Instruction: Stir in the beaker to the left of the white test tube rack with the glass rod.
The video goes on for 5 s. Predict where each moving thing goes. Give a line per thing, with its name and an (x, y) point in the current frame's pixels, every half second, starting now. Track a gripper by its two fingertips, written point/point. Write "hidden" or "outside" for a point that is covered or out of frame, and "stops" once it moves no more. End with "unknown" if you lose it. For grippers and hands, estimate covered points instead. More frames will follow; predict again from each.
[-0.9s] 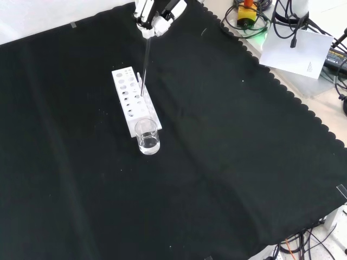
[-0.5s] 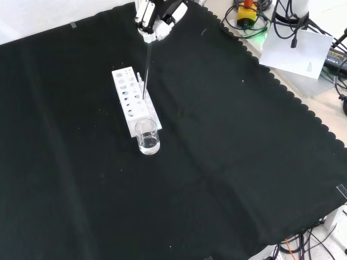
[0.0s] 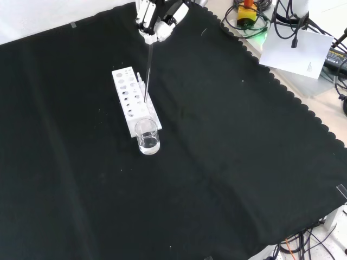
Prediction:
glass stirring rod: (148, 70) (150, 75) (149, 90) (146, 100) (143, 111) (146, 121) (145, 121) (143, 118) (147, 116) (147, 123) (145, 123)
white robot gripper: (149, 43)/(153, 40) (151, 48)/(156, 45) (148, 64)/(152, 61) (144, 75)/(148, 72) (140, 88)/(145, 85) (143, 100)/(147, 97) (143, 100)/(147, 97) (140, 97)/(144, 94) (145, 94)/(150, 91) (145, 102)/(149, 99) (142, 102)/(147, 99)

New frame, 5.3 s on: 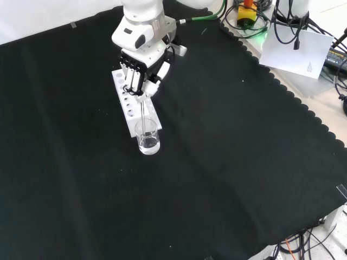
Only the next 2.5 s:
glass stirring rod: (143, 122) (150, 127) (143, 126) (151, 120) (146, 123) (146, 120)
white robot gripper: (140, 101)/(145, 98) (147, 107)/(152, 105) (139, 106)/(143, 103) (149, 99)/(153, 96) (143, 103)/(148, 101) (144, 99)/(148, 96)

